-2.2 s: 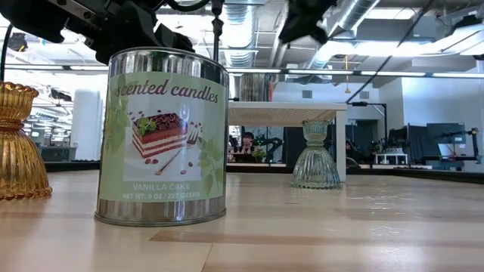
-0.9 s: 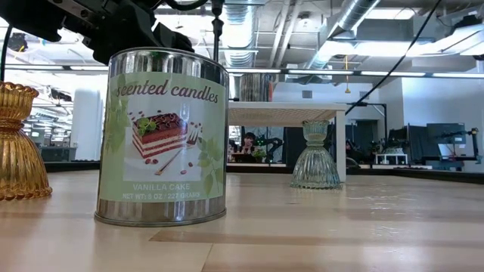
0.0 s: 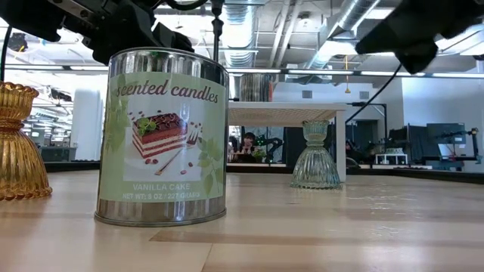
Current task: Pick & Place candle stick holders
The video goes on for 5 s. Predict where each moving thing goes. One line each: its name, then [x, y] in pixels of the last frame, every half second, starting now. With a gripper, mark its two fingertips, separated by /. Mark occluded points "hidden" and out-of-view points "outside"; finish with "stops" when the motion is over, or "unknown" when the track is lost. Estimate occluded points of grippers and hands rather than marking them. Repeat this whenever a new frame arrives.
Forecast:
scented candle tin with green label: [162, 137] [162, 137] [162, 137] [162, 137] [162, 137] [162, 137] [193, 140] [249, 147] [270, 150] stops
left gripper: [169, 83]/[197, 76] [169, 83]/[197, 76] [169, 83]/[197, 76] [171, 84]/[194, 79] [158, 93]/[168, 96] [142, 107]/[141, 115] [171, 114]/[163, 122] [224, 110]/[208, 119] [239, 99]/[221, 110] [228, 126]/[223, 130] [229, 132]/[226, 135]
right gripper: [356, 50]/[411, 73] [349, 81]/[421, 97] [344, 107]/[427, 118] [344, 117]/[430, 127] [344, 117]/[430, 127] [344, 117]/[430, 127] [344, 117]/[430, 127] [344, 118]/[430, 127] [344, 119]/[430, 128] [346, 123]/[431, 131] [343, 137]/[383, 142]

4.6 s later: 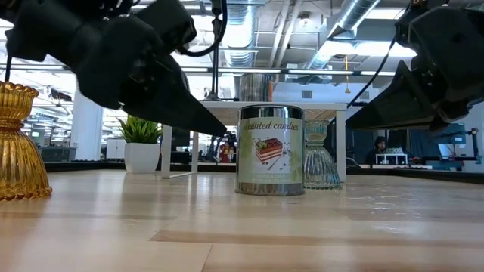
left gripper: [226, 131]/[223, 134] [229, 132]/[227, 135] [234, 134]/[232, 137] [239, 137]/[237, 139] [239, 138]/[237, 140] [239, 139]/[237, 141] [242, 139]/[239, 141] [245, 139]/[242, 141] [250, 138]/[247, 141] [253, 139]/[251, 141] [254, 138]/[252, 141]
right gripper: [346, 124]/[431, 131] [342, 140]/[371, 144] [329, 156]/[341, 160] [315, 168]/[321, 174] [306, 167]/[314, 173] [296, 166]/[306, 173] [292, 166]/[302, 173] [296, 167]/[302, 175] [299, 174]/[305, 180] [307, 184]/[312, 190] [306, 184]/[311, 190]

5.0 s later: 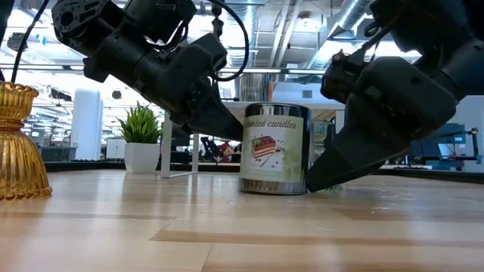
scented candle tin with green label: [275, 149] [277, 150] [278, 150] [278, 150] [278, 150] [267, 149] [260, 148] [261, 146] [260, 138] [258, 96] [287, 38]
clear glass candlestick holder: [317, 156] [316, 156] [316, 156] [316, 156] [316, 156] [299, 155] [287, 155] stops
left gripper: [254, 138]/[252, 141] [254, 138]/[252, 140] [254, 138]/[252, 140] [254, 137]/[252, 139] [254, 137]/[252, 139] [255, 130]/[252, 133] [256, 125]/[253, 128] [253, 131]/[250, 134] [244, 147]/[241, 150] [244, 147]/[241, 150] [240, 152]/[237, 155]
right gripper: [306, 184]/[311, 190] [315, 161]/[320, 166] [321, 143]/[327, 147] [315, 128]/[317, 144] [313, 123]/[315, 139] [277, 152]/[289, 153] [254, 170]/[273, 162] [255, 169]/[274, 161] [255, 161]/[275, 155] [254, 116]/[275, 123] [285, 41]/[305, 63]

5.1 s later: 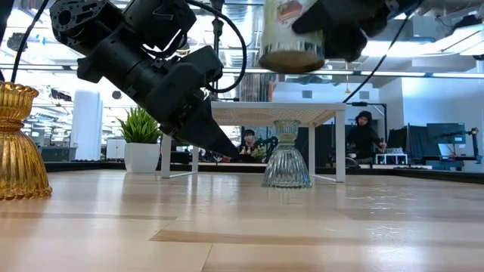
scented candle tin with green label: [293, 27] [281, 37] [272, 50] [265, 62] [256, 71] [251, 78] stops
right gripper: [293, 27]/[312, 51] [272, 45]/[295, 63] [263, 51]/[286, 71] [255, 63]/[278, 80] [246, 76]/[271, 89] [242, 87]/[270, 96] [247, 91]/[275, 98] [247, 92]/[274, 99] [251, 97]/[274, 102] [255, 95]/[273, 102] [287, 55]/[290, 77]

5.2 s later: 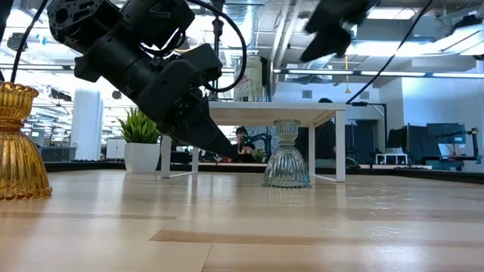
clear glass candlestick holder: [287, 155] [287, 155] [287, 155] [287, 155] [281, 154] [277, 154] [277, 154] [281, 150] [306, 75] [308, 60] [308, 58]
right gripper: [306, 29]/[302, 60] [349, 23]/[349, 35] [335, 92]/[353, 107] [309, 137]/[330, 148] [279, 139]/[293, 144] [269, 138]/[284, 143] [266, 138]/[281, 143] [271, 136]/[281, 138] [297, 51]/[309, 58] [303, 42]/[312, 48] [304, 46]/[312, 51]

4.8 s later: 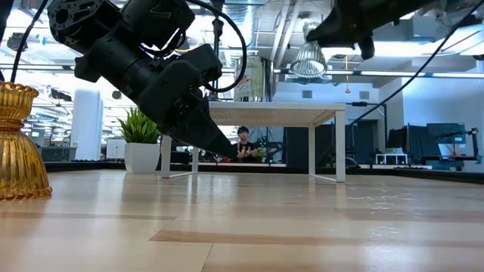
clear glass candlestick holder: [310, 51] [305, 68] [299, 85] [296, 92] stops
left gripper: [238, 153]/[235, 156] [238, 153]/[235, 156] [238, 153]/[235, 156] [238, 153]/[235, 156] [238, 153]/[235, 156] [238, 148]/[234, 151] [217, 113]/[212, 117] [132, 69]/[123, 76] [78, 102]/[76, 109] [20, 129]/[43, 143] [4, 140]/[45, 157]
right gripper: [306, 37]/[315, 42] [300, 59]/[309, 63] [294, 80]/[303, 84] [290, 89]/[301, 93] [289, 86]/[302, 92] [299, 62]/[317, 74] [336, 20]/[380, 37] [365, 3]/[409, 20] [374, 13]/[427, 29] stops

